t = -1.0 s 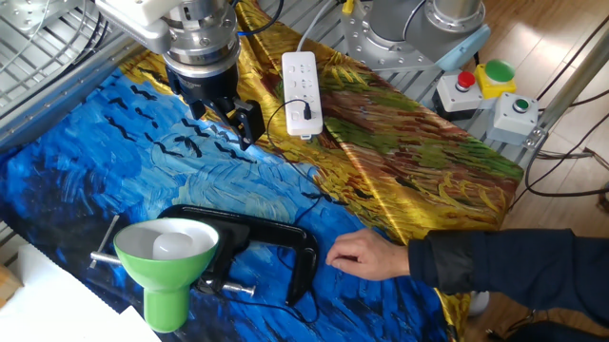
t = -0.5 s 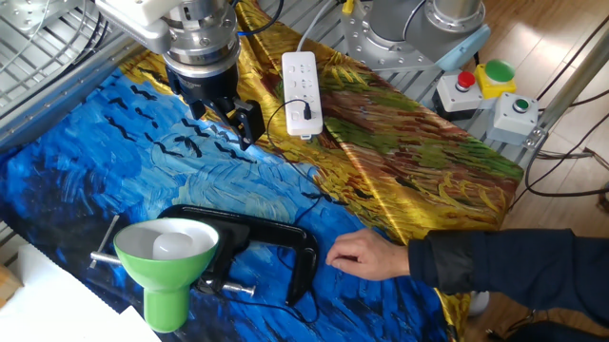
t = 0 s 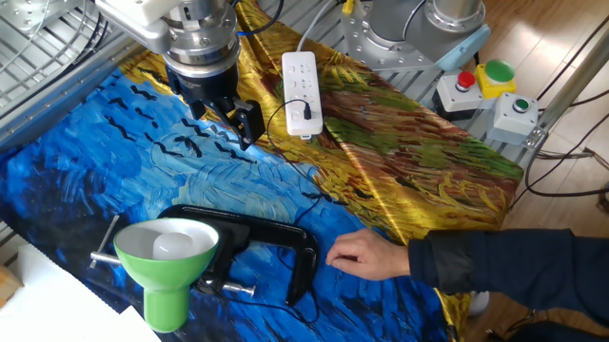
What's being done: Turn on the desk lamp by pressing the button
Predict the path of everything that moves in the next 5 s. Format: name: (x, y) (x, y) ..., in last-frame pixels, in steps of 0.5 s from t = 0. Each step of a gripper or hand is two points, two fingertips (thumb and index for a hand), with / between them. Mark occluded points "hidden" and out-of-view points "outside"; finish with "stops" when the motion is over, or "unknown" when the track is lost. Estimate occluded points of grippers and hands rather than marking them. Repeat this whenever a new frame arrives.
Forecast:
green desk lamp: (177, 266) (177, 266) (177, 266) (177, 266) (167, 262) (120, 242) (81, 202) (63, 125) (65, 120) stops
black C-clamp: (233, 243) (233, 243) (233, 243) (233, 243) (228, 242) (200, 238) (174, 217) (154, 168) (152, 161) stops
hand on the right: (332, 263)/(326, 261) (332, 263)/(326, 261) (332, 263)/(326, 261) (332, 256)/(323, 249) (319, 257)/(306, 231) (266, 281)/(264, 253) (215, 278)/(221, 251) (168, 232)/(188, 220) (211, 272)/(198, 253) (335, 289)/(325, 290) (334, 289)/(326, 290)
gripper: (247, 144)/(205, 116) (247, 144)/(205, 116) (223, 152)/(206, 137) (208, 148)/(208, 148) (189, 172)/(189, 172) (192, 202)/(191, 202) (191, 202)/(190, 202) (174, 162)/(173, 162) (164, 129)/(164, 129) (161, 116)/(160, 116) (146, 102)/(146, 102)

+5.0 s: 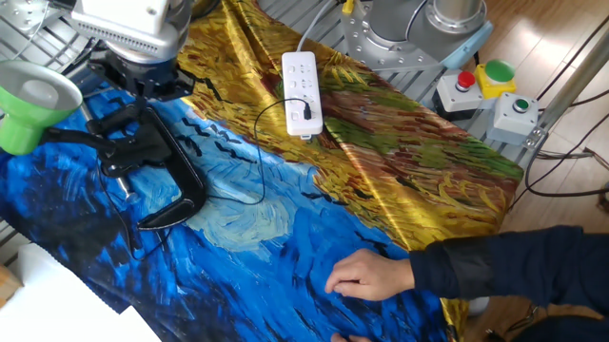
green desk lamp: (65, 120) (65, 120) (65, 120) (68, 124) (75, 132) (97, 153) (109, 160) stops
black C-clamp: (152, 161) (152, 161) (152, 161) (157, 164) (164, 167) (184, 183) (192, 186) stops
hand on the right: (334, 289)/(326, 290) (334, 289)/(326, 290) (269, 260)/(256, 240) (230, 241)/(212, 217) (208, 228)/(187, 210) (227, 239)/(206, 225) (238, 241)/(219, 228) stops
gripper: (147, 103)/(146, 103) (138, 102)/(137, 102) (130, 123)/(129, 123) (128, 132)/(128, 132) (136, 135)/(135, 135) (152, 136)/(152, 136) (177, 142)/(177, 142) (181, 158)/(180, 158) (181, 165)/(180, 165) stops

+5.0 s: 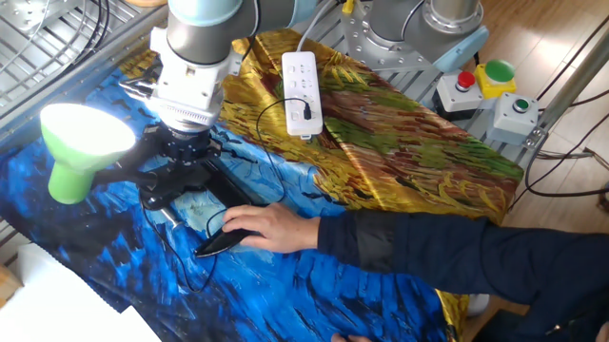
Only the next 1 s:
gripper: (181, 168)/(180, 168) (190, 157)/(190, 157) (225, 144)/(225, 144)

